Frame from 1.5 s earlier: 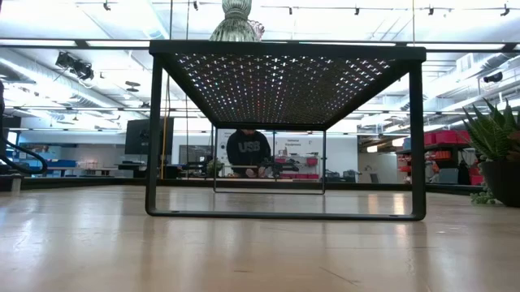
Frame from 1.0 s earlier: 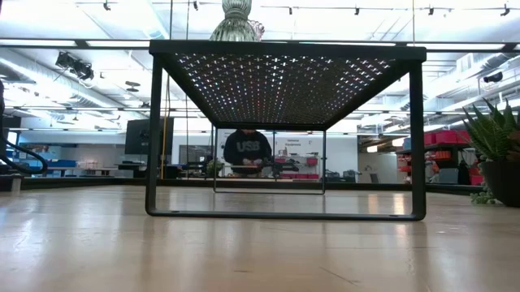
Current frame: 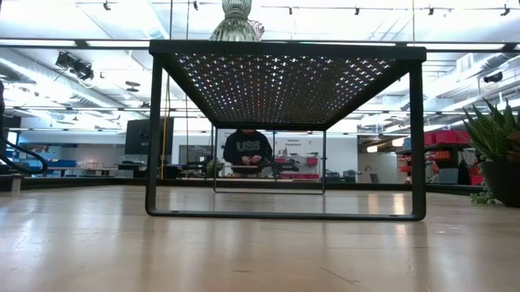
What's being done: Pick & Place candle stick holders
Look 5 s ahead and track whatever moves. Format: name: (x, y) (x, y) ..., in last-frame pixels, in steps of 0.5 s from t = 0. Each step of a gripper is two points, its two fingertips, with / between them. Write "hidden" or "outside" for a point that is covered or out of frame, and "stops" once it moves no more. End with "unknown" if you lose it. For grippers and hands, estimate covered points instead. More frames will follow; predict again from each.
smoky ribbed glass candle holder: hidden hidden hidden hidden hidden hidden hidden (337, 0) (337, 11) (331, 26) (321, 39)
robot's right gripper: outside outside outside outside outside outside outside outside outside/(332, 6) (321, 13)/(319, 50) (312, 39)/(313, 69)

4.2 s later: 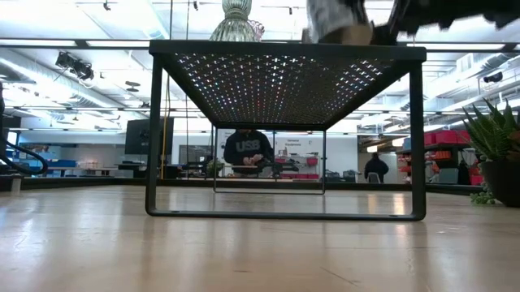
smoky ribbed glass candle holder: (337, 18) (327, 31) (317, 44) (309, 54) (312, 53) (310, 51) (310, 53) (311, 55) stops
robot's right gripper: outside/(331, 37) (314, 31)/(314, 64) (310, 51)/(312, 78) (302, 53)/(306, 82) (305, 50)/(310, 82) (304, 43)/(309, 79) (303, 48)/(310, 80) (303, 43)/(310, 79) (311, 21)/(315, 60) outside/(332, 26) outside

